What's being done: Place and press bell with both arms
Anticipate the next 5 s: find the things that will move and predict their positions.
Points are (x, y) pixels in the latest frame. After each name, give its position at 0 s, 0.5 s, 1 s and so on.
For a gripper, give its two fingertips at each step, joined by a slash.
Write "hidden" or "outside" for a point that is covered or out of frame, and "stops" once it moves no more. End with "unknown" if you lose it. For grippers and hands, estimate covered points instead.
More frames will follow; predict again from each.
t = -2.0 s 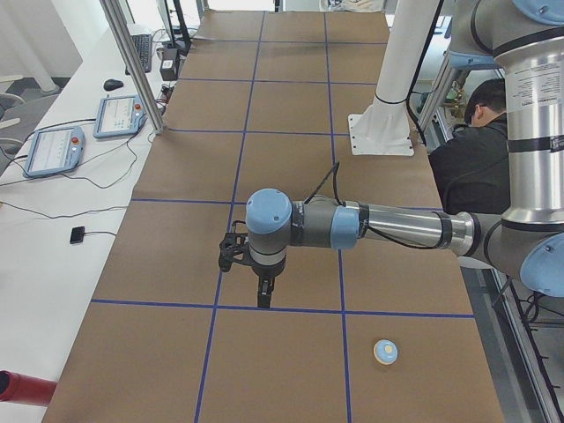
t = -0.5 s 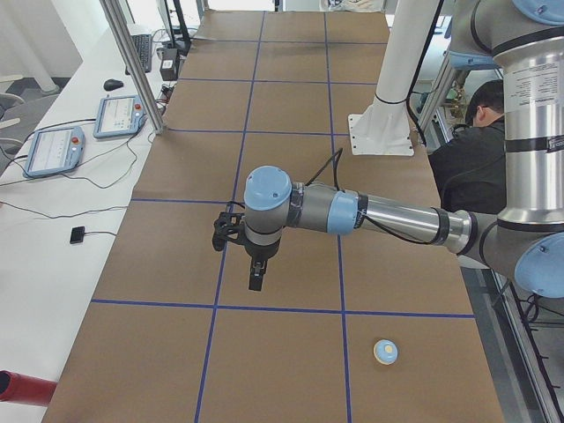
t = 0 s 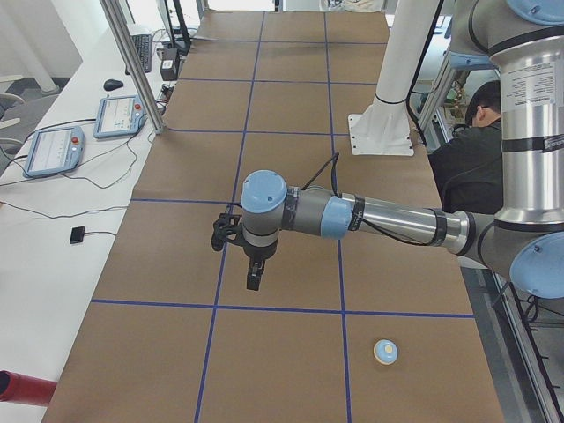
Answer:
robot's left gripper: (254, 287)/(262, 256) (274, 316)/(281, 285) (317, 345)/(320, 313) (352, 349)/(353, 317) (370, 359)/(371, 327) (371, 366)/(374, 335) (374, 363)/(376, 332) (378, 361)/(379, 331) (383, 366)/(384, 335) (386, 368)/(387, 337) (387, 368)/(388, 338)

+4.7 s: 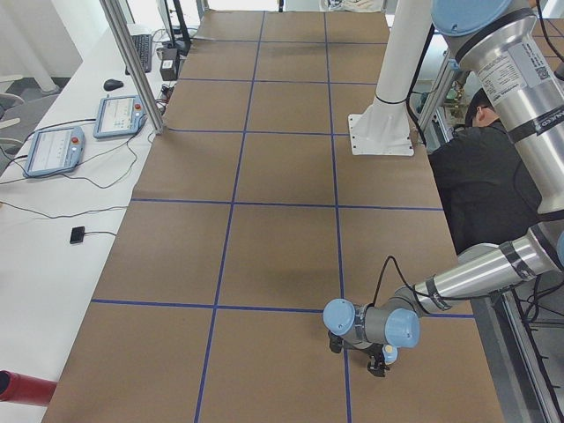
small blue bell: (385, 352) (386, 352) (386, 353) (372, 338) (356, 319) (337, 296) (301, 248) (264, 200) (247, 160) (250, 133) (254, 126)
robot's left gripper: (387, 368)/(387, 338) (387, 368)/(388, 338) (388, 366)/(389, 341) (388, 361)/(390, 339) (380, 336)/(382, 314) (334, 310)/(336, 290) (282, 269)/(285, 251) (249, 212)/(251, 197) (249, 163)/(248, 152) (253, 141)/(251, 131) (257, 133)/(255, 124)

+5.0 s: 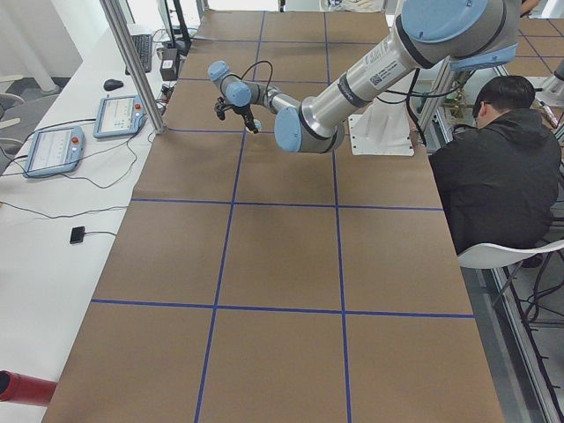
robot's left gripper: (257, 133)/(255, 124) (257, 134)/(255, 125) (259, 134)/(256, 123) (252, 125)/(249, 111) (226, 125)/(223, 108) (203, 164)/(207, 145) (197, 231)/(208, 208) (211, 298)/(225, 271) (241, 325)/(251, 293) (253, 317)/(261, 284) (253, 315)/(261, 283)
robot's right gripper: (281, 13)/(279, 6) (281, 13)/(279, 6) (281, 13)/(279, 6) (279, 12)/(277, 5) (270, 10)/(267, 4) (263, 15)/(260, 10) (257, 34)/(255, 29) (254, 52)/(252, 44) (260, 77)/(259, 67) (259, 103)/(258, 94) (253, 116)/(253, 115)

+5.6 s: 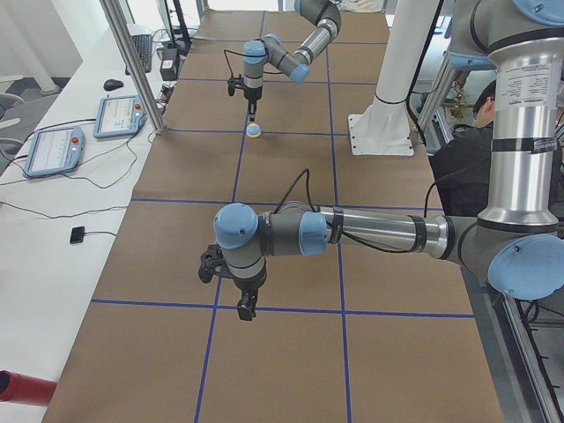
robot's right gripper: (250, 120)/(250, 120) (248, 123)/(248, 123) (249, 124)/(249, 124) (250, 125)/(250, 125) (250, 126)/(250, 126) (247, 120)/(247, 120) (241, 103)/(241, 99) (235, 57)/(233, 49) (246, 19)/(243, 12) (264, 4)/outside (269, 4)/outside

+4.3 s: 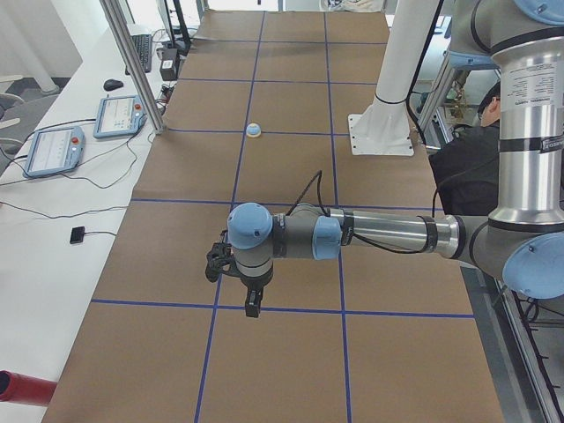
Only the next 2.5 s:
robot's right gripper: (258, 7)/outside (269, 4)/outside stops

